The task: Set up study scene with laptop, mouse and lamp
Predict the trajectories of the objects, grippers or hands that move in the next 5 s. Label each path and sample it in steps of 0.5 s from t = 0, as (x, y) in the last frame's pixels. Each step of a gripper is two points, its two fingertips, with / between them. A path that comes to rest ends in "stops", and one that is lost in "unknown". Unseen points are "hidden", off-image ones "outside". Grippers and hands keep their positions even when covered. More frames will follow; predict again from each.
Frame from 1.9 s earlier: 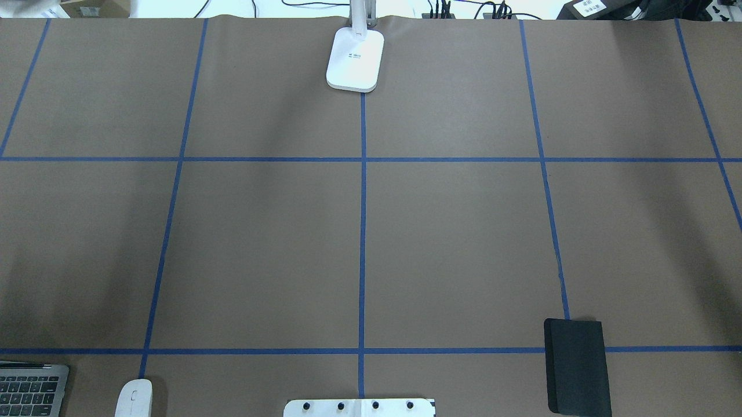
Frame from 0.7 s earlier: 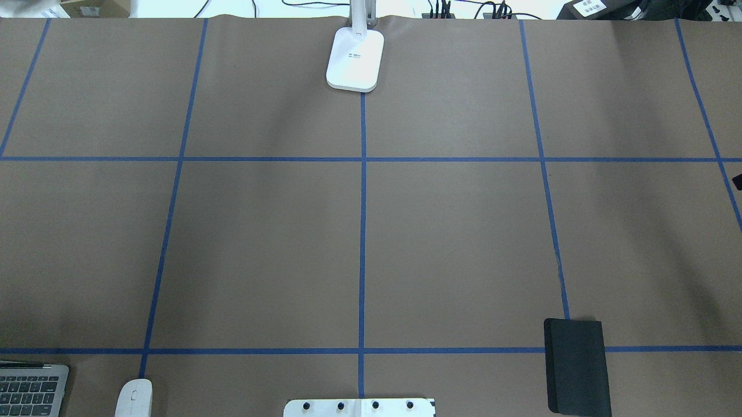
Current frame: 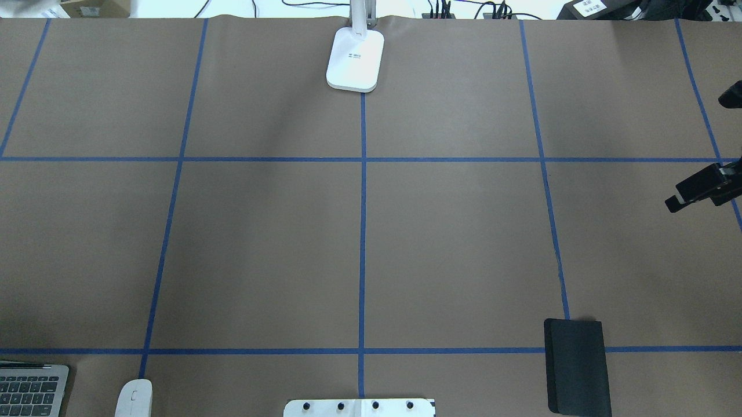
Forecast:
open grey laptop: (30, 390) (30, 390) (30, 390) (30, 390) (30, 390) (30, 390) (30, 390) (30, 388) (31, 385) (34, 374) (39, 355)
robot's right gripper: (671, 207)/(712, 201) (653, 218)/(693, 210) (651, 220)/(691, 211) (653, 218)/(694, 208) (654, 216)/(696, 206) (654, 215)/(696, 205) (655, 216)/(697, 206) (657, 217)/(698, 207) (657, 217)/(699, 208) (655, 216)/(696, 206) (656, 200)/(698, 191)

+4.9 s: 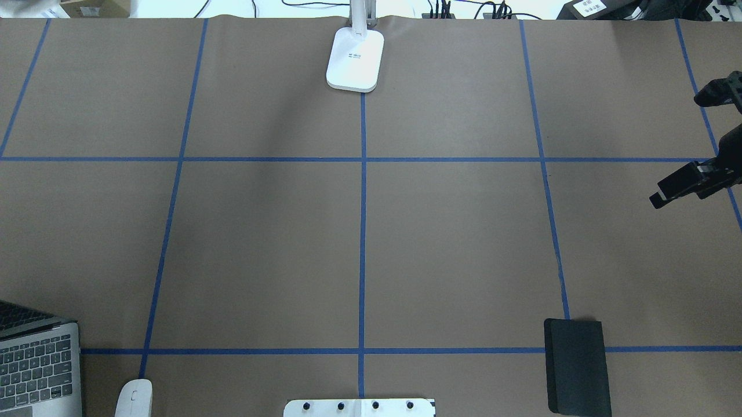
open grey laptop: (36, 366) (47, 325) (58, 283) (83, 232) (117, 187) (160, 171) (198, 171) (218, 172) (230, 174) (236, 173) (236, 173)
robot's left gripper: outside outside outside (14, 148)/(13, 151) (79, 110)/(78, 113) (141, 95)/(140, 98) (194, 101)/(194, 104) (224, 98)/(223, 101) (241, 106)/(240, 108) (252, 107)/(252, 111) (253, 103)/(252, 116)
robot's right gripper: (654, 204)/(696, 195) (659, 199)/(701, 191) (659, 201)/(701, 193) (660, 202)/(703, 195) (656, 197)/(697, 189) (659, 188)/(701, 179) (667, 181)/(709, 173) stops

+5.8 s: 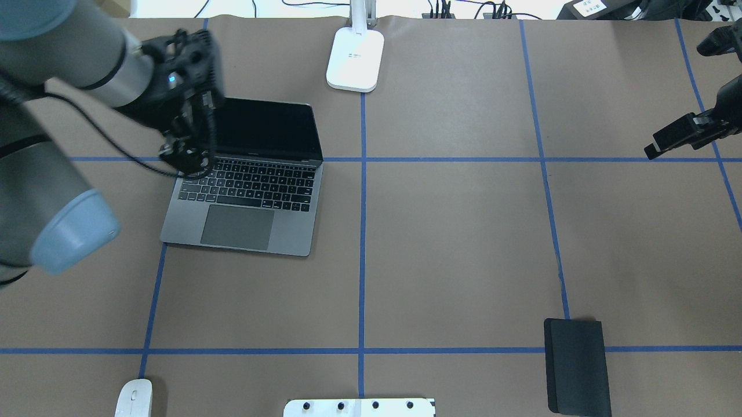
robot's left gripper: (206, 106)/(212, 159) (107, 194)/(136, 233) (43, 265)/(90, 276) (62, 327)/(115, 316) (64, 381)/(120, 367) (82, 406)/(138, 396) (95, 387)/(148, 381) (96, 370)/(147, 368) stops
robot's right gripper: (649, 155)/(691, 146) (651, 176)/(692, 169) (601, 213)/(647, 209) (547, 274)/(597, 270) (531, 301)/(581, 293) (527, 310)/(576, 301) (550, 310)/(599, 303) (557, 319)/(599, 314) (575, 337)/(611, 330) (578, 337)/(615, 332) (576, 348)/(611, 342)

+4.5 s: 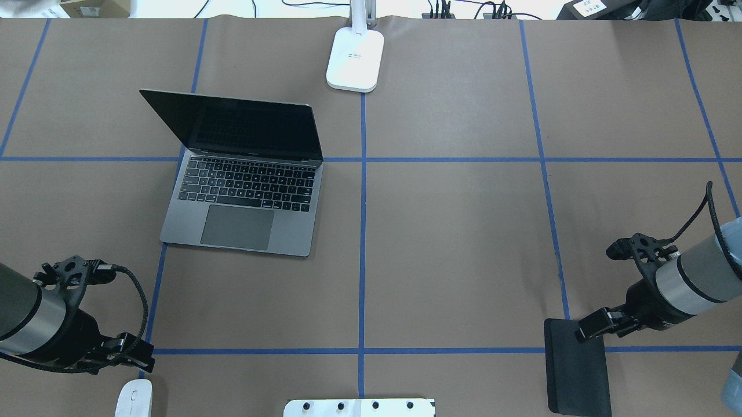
black mouse pad: (577, 367) (577, 367) (577, 367) (577, 367) (577, 367) (574, 368) (574, 368) (574, 368) (572, 369) (573, 368) (573, 343)
robot's right gripper: (578, 337)/(615, 331) (576, 347)/(611, 341) (576, 356)/(610, 349) (581, 357)/(608, 352) (583, 355)/(611, 350) (574, 350)/(600, 346) (574, 348)/(597, 344) (577, 348)/(600, 343) (580, 349)/(597, 345) (587, 347)/(592, 345) (589, 334)/(590, 334)

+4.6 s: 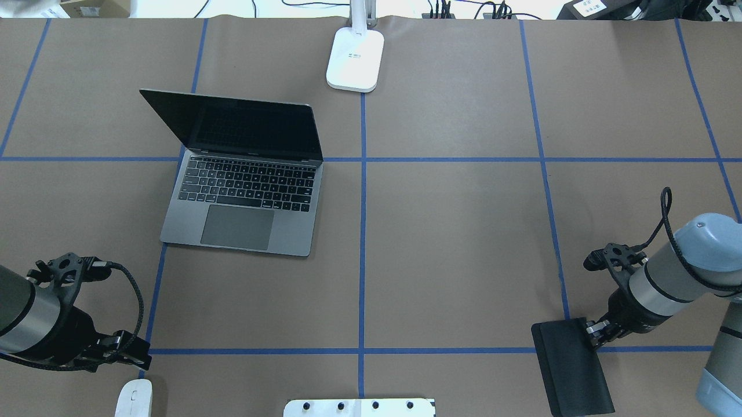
black mouse pad: (573, 367) (573, 337) (574, 307) (551, 261) (510, 202) (470, 169) (452, 161) (431, 213) stops
robot's left gripper: (97, 366)/(146, 364) (96, 366)/(146, 363) (94, 363)/(144, 360) (92, 356)/(142, 352) (100, 339)/(150, 334) (93, 316)/(142, 311) (90, 314)/(140, 308) (87, 314)/(135, 309) (72, 334)/(120, 330) (80, 371)/(130, 364) (88, 414)/(140, 406)
robot's right gripper: (588, 345)/(591, 344) (589, 329)/(590, 329) (588, 286)/(589, 286) (550, 223)/(551, 223) (514, 172)/(515, 172) (474, 133)/(476, 133) (456, 118)/(459, 118) (438, 125)/(468, 123) (433, 129)/(489, 118) (445, 154)/(497, 138) (452, 165)/(504, 148)

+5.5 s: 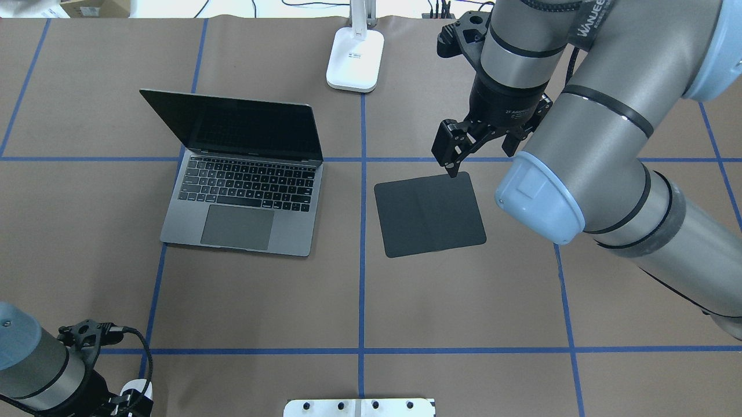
white computer mouse: (134, 401) (135, 401) (137, 401) (137, 401) (137, 401) (137, 400) (139, 396) (156, 352) (181, 308) (244, 263) (290, 229)
robot's left gripper: outside outside (106, 414)/(153, 412) (108, 414)/(151, 412) (112, 415)/(151, 413) (116, 416)/(150, 414) (118, 409)/(151, 406) (129, 372)/(162, 368) (163, 305)/(193, 301) (228, 252)/(258, 246) (293, 221)/(324, 215)
robot's right gripper: (453, 172)/(504, 153) (451, 174)/(503, 154) (450, 174)/(501, 154) (449, 172)/(500, 152) (449, 172)/(500, 151) (449, 172)/(500, 151) (450, 172)/(501, 151) (458, 165)/(510, 145) (481, 153)/(534, 134) (515, 137)/(567, 121) (541, 120)/(595, 106)

